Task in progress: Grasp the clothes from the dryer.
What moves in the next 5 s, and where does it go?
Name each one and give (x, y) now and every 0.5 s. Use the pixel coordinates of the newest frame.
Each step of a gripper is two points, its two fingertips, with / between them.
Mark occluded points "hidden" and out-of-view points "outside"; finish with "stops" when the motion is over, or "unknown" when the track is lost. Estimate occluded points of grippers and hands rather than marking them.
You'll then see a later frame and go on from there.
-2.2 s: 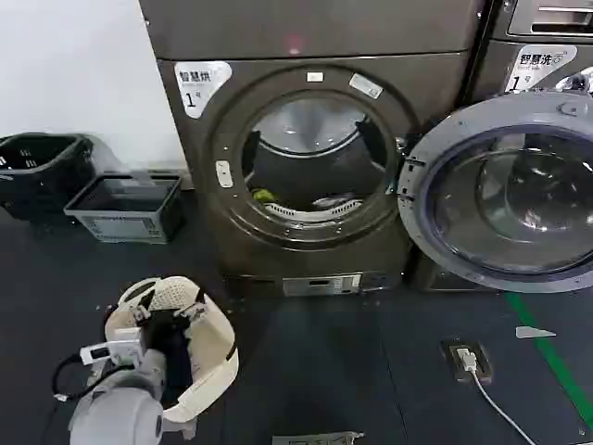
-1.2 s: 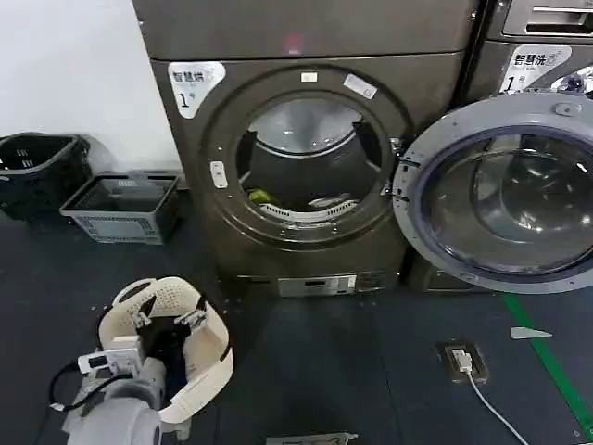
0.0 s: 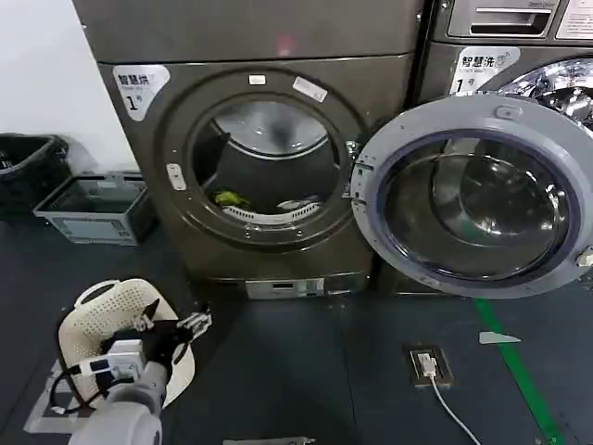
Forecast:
yellow-green cloth: (230, 199) (217, 200) (203, 201) (194, 202) (192, 203) (189, 215) (184, 223) (179, 236) (174, 248) (170, 260) (168, 272)

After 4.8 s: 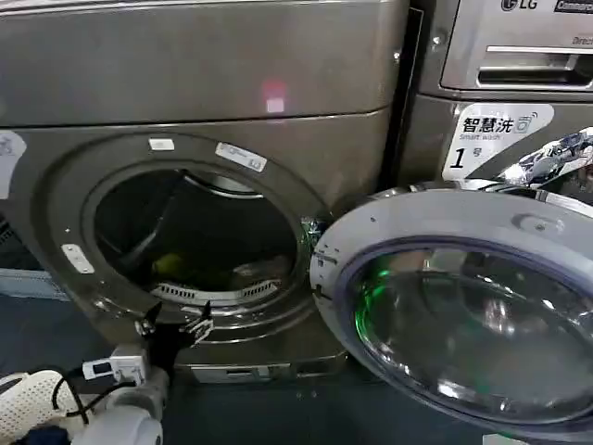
yellow-green cloth: (170, 267) (163, 280) (159, 291) (156, 301) hidden hidden hidden hidden hidden hidden hidden
robot's left gripper: (168, 303)/(206, 303) (167, 303)/(206, 304) (168, 304)/(206, 304) (168, 303)/(206, 304) (175, 291)/(211, 298) (182, 284)/(209, 305) (203, 271)/(210, 303) (191, 273)/(187, 304) (178, 275)/(171, 305) (180, 277)/(174, 307) (187, 285)/(182, 314)

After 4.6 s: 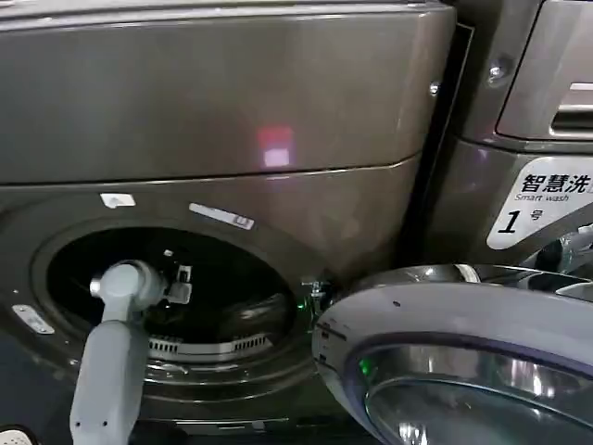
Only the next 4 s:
robot's left gripper: (181, 279)/(175, 308) (189, 286)/(184, 315) (191, 306)/(191, 306) (201, 311)/(201, 311) (204, 308)/(204, 308) (224, 258)/(224, 258) (222, 207)/(222, 207) (203, 185)/(203, 185) (195, 185)/(195, 185)

